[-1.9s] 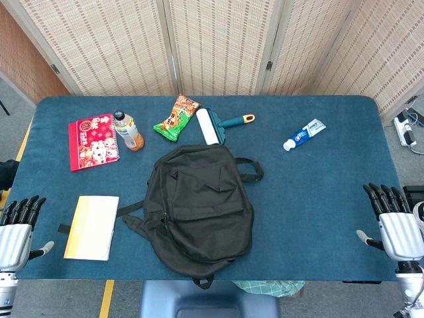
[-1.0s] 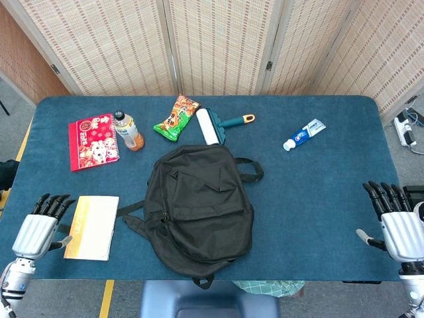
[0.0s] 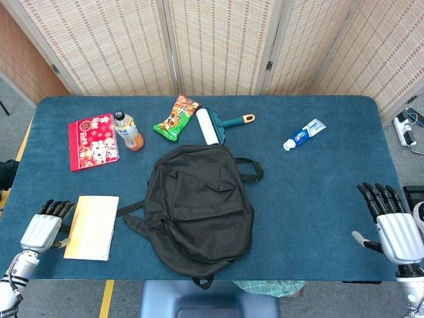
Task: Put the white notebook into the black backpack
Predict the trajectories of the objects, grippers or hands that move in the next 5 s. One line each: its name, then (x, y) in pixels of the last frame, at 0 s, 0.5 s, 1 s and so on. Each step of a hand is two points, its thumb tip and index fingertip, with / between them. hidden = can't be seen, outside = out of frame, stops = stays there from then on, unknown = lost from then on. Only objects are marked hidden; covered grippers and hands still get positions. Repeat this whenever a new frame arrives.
white notebook with yellow spine: (92, 228) (97, 226) (109, 223) (109, 223) (109, 223) (110, 220) (112, 219) (114, 218) (115, 216) (116, 214) (118, 212)
left hand: (69, 240)/(76, 204) (74, 238)/(83, 206) (97, 237)/(107, 201) (92, 239)/(105, 211) (89, 243)/(103, 218) (91, 242)/(104, 219) (94, 243)/(108, 217) (98, 244)/(113, 216) (101, 242)/(114, 217) (101, 240)/(113, 216) (108, 237)/(120, 213)

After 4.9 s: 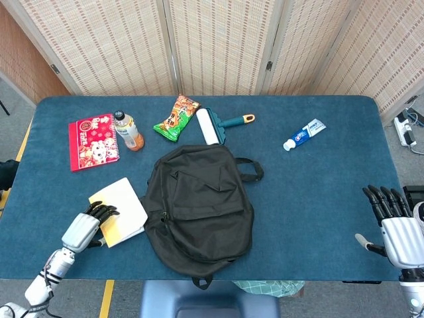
white notebook with yellow spine: (118, 213) (118, 209) (117, 207) (116, 207) (114, 205) (118, 205) (122, 205) (120, 205) (119, 206) (117, 207) (142, 217)
left hand: (107, 239)/(119, 213) (111, 231)/(121, 209) (110, 228)/(113, 213) (108, 228)/(108, 218) (102, 227)/(101, 215) (103, 227)/(103, 216) (106, 228)/(107, 217) (104, 229)/(105, 217) (103, 230)/(104, 219) (101, 231)/(101, 220) (120, 240)/(122, 230)
right hand: (356, 235)/(363, 188) (357, 235)/(365, 188) (356, 235)/(363, 188) (355, 234)/(362, 188) (343, 236)/(346, 190) (297, 255)/(286, 216) (250, 268)/(227, 238) (238, 257)/(217, 227) (224, 249)/(211, 229) (217, 228)/(211, 215) (204, 197)/(202, 186)

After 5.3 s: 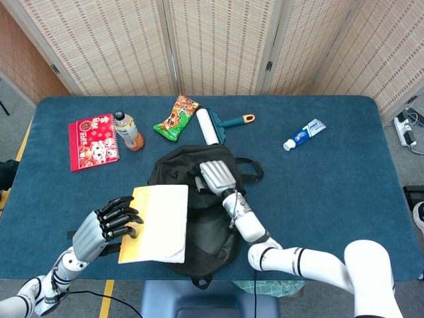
white notebook with yellow spine: (156, 224) (166, 229) (171, 228) (175, 231) (179, 231) (185, 235) (185, 230) (181, 220) (177, 209) (179, 204) (187, 206)
left hand: (131, 245)/(135, 237) (142, 246)/(147, 240) (153, 248)/(155, 241) (158, 248)/(160, 242) (163, 250)/(166, 243) (168, 252)/(172, 246) (169, 246)/(172, 240) (168, 235)/(169, 229) (166, 223)/(166, 217) (169, 218)/(168, 212) (180, 221)/(180, 214)
right hand: (197, 178)/(197, 169) (187, 163)/(191, 153) (180, 160)/(184, 150) (185, 163)/(190, 154) (192, 165)/(198, 156) (193, 165)/(198, 157) (192, 167)/(199, 158) (192, 169)/(199, 160) (191, 173)/(198, 164) (190, 177)/(196, 168) (190, 179)/(196, 169)

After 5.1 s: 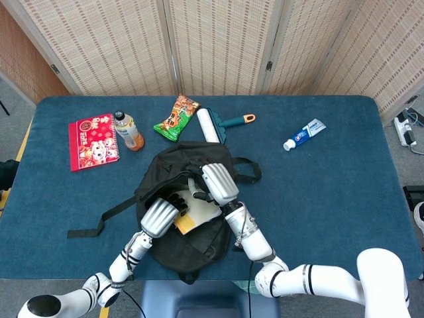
white notebook with yellow spine: (189, 206) (188, 203) (186, 209) (181, 212) (190, 205) (190, 208) (191, 211) (192, 211) (192, 211) hidden hidden
left hand: (182, 221)/(183, 215) (181, 217)/(186, 205) (172, 229)/(189, 196) (167, 233)/(182, 197) (180, 227)/(191, 192) (179, 232)/(193, 195) (171, 233)/(183, 199) (145, 222)/(145, 193) (114, 214)/(105, 185) (100, 214)/(91, 180) (88, 213)/(81, 178)
right hand: (190, 179)/(195, 170) (191, 178)/(197, 169) (196, 174)/(202, 166) (198, 176)/(204, 167) (198, 177)/(204, 168) (200, 177)/(206, 168) (202, 177)/(207, 168) (204, 182)/(209, 173) (210, 206)/(207, 186) (221, 250)/(202, 209) (250, 237)/(237, 192)

